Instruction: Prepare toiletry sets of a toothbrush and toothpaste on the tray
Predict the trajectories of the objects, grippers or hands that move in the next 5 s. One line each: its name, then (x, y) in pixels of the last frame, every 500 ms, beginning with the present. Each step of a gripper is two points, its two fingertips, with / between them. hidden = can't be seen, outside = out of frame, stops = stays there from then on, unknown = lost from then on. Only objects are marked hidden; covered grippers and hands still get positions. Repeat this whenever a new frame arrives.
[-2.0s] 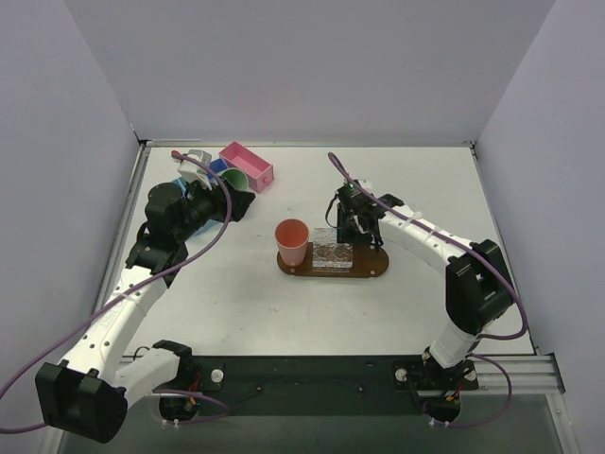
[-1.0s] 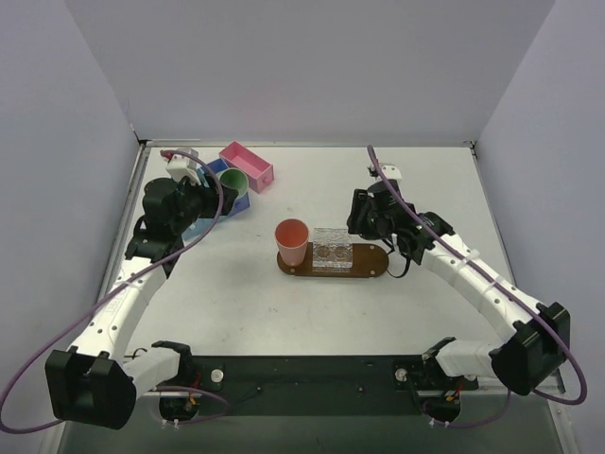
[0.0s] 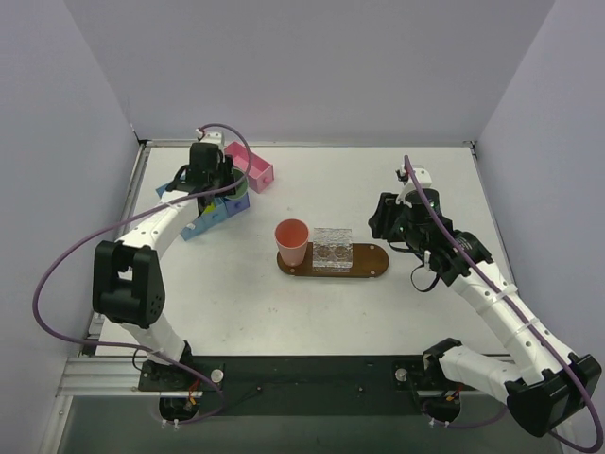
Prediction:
green cup: (234, 184) (234, 184) (233, 186) (233, 187) (245, 180) (259, 171) (290, 188) (294, 193) stops
robot's left gripper: (214, 186)/(231, 185) (213, 189)/(223, 189) (215, 189)/(217, 189) (215, 189)/(216, 189) (211, 178)/(212, 178) (237, 174)/(238, 174) (270, 189)/(271, 189) (275, 191)/(276, 192) (274, 191)/(275, 191) (274, 189)/(275, 190) (274, 188)/(283, 190)
robot's right gripper: (371, 221)/(385, 221) (372, 220)/(386, 220) (368, 222)/(383, 222) (368, 223)/(382, 222) (369, 223)/(382, 222) (362, 199)/(379, 197) (310, 195)/(326, 190) (298, 195)/(314, 191) (297, 188)/(311, 185) (304, 189)/(309, 187) (307, 189)/(310, 188)

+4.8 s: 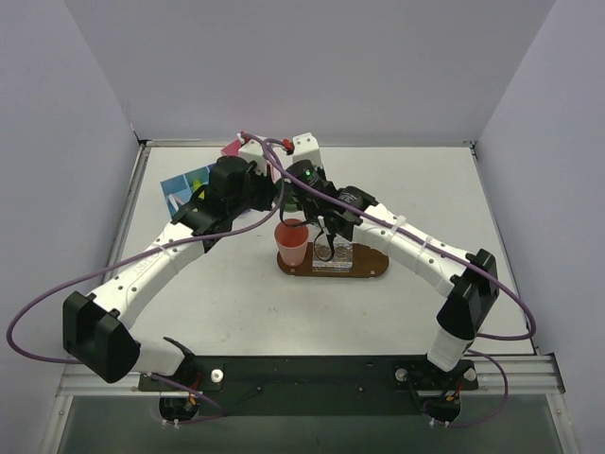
green cup: (293, 193) (297, 192) (343, 181) (374, 196) (380, 232) (374, 247) stops
robot's left gripper: (276, 189)/(277, 189) (268, 183)/(289, 190) (250, 176)/(273, 182) (242, 175)/(266, 181) stops
robot's right gripper: (306, 188)/(310, 187) (312, 187)/(316, 186) (348, 170)/(352, 169) (395, 201)/(399, 201) (396, 236)/(399, 236) (391, 246)/(394, 246) (390, 243)/(394, 243) (390, 241)/(394, 241) (389, 242)/(392, 242) (387, 243)/(393, 243) (383, 242)/(396, 243)

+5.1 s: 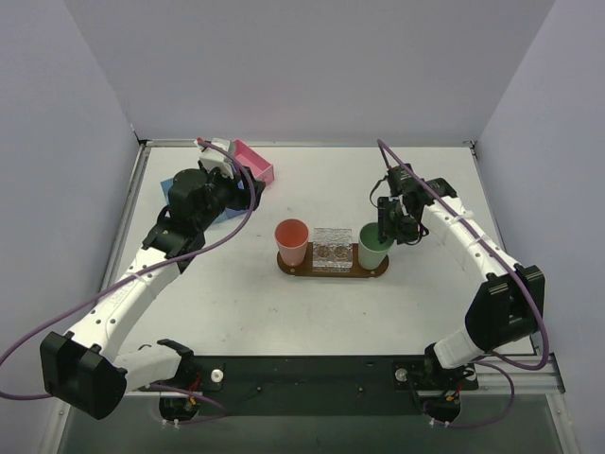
lime green toothpaste tube: hidden hidden hidden (206, 197) (206, 197) hidden hidden hidden hidden hidden (209, 183)
robot's left gripper: (240, 176)/(264, 182) (241, 180)/(264, 185) (191, 173)/(216, 181) (196, 196)/(207, 203) (195, 193)/(204, 199) (197, 200)/(206, 206) (195, 197)/(204, 204) (195, 199)/(203, 204) (197, 199)/(200, 201) (196, 196)/(196, 196) (189, 175)/(189, 175)
robot's right gripper: (382, 242)/(396, 242) (380, 236)/(401, 236) (381, 226)/(403, 227) (383, 222)/(405, 222) (384, 221)/(406, 222) (383, 222)/(404, 222) stops

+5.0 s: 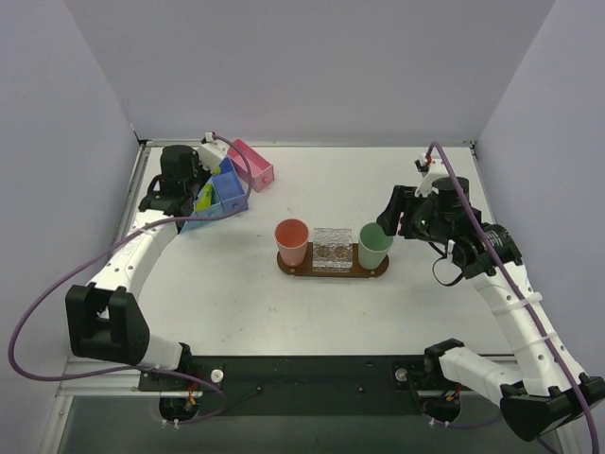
lime green toothpaste tube: (209, 183) (249, 180) (291, 187) (324, 208) (337, 226) (339, 239) (339, 244) (329, 225) (325, 222) (324, 225) (328, 243)
robot's left gripper: (189, 174)/(189, 174) (219, 171)/(219, 171) (263, 186)/(263, 186) (297, 211)/(297, 211) (306, 221)/(306, 221) (308, 225)/(308, 225) (295, 196)/(304, 222) (301, 202)/(310, 223) (339, 223)/(341, 241) (348, 235)/(349, 242) (341, 260)/(342, 268)
robot's right gripper: (379, 219)/(400, 219) (334, 212)/(351, 203) (315, 198)/(330, 182) (312, 217)/(326, 199) (315, 230)/(325, 215) (315, 234)/(317, 231) (317, 238)/(320, 234) (315, 208)/(318, 204) (308, 205)/(310, 201) (310, 206)/(314, 201) (331, 206)/(346, 194)

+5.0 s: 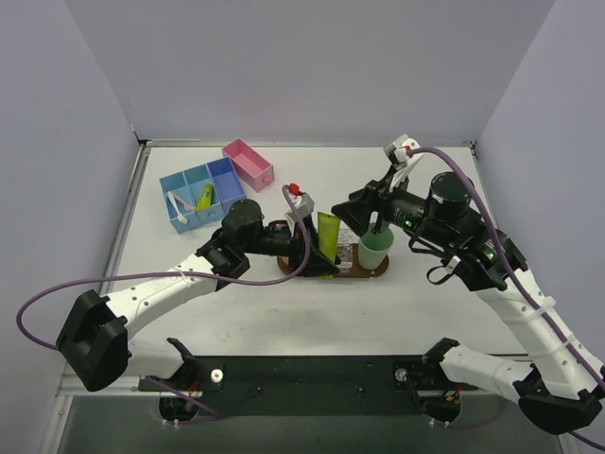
lime green toothpaste tube: (328, 244) (322, 258) (320, 262) (329, 252) (346, 231) (347, 218) (342, 217) (342, 220) (342, 221) stops
robot's left gripper: (340, 261)/(340, 269) (327, 278)/(326, 287) (325, 279)/(325, 288) (322, 267)/(323, 285) (255, 198)/(273, 222) (230, 201)/(254, 210) stops
robot's right gripper: (332, 207)/(347, 195) (328, 239)/(341, 227) (323, 245)/(329, 238) (326, 241)/(329, 239) (363, 217)/(367, 215) (347, 210)/(350, 208) (340, 209)/(343, 208) (342, 211)/(345, 209) stops

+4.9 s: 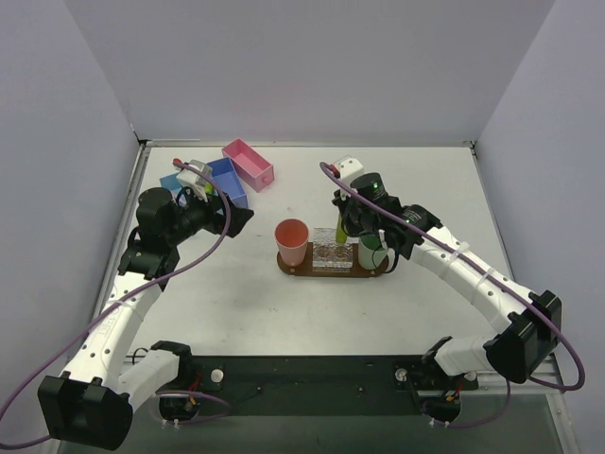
lime green toothpaste tube: (342, 224) (341, 229) (339, 233) stops
robot's left gripper: (228, 200)/(252, 210) (228, 200)/(252, 210) (228, 201)/(252, 211) (228, 201)/(252, 211) (228, 201)/(252, 211) (228, 200)/(252, 211) (207, 202)/(235, 209) (195, 204)/(212, 210) (192, 207)/(207, 215) (195, 205)/(208, 213) (199, 207)/(207, 212)
robot's right gripper: (343, 216)/(346, 214) (341, 219)/(344, 217) (339, 222)/(342, 220) (338, 224)/(340, 222) (336, 225)/(341, 222) (330, 228)/(347, 218) (336, 217)/(358, 206) (345, 212)/(367, 202) (351, 215)/(373, 205) stops

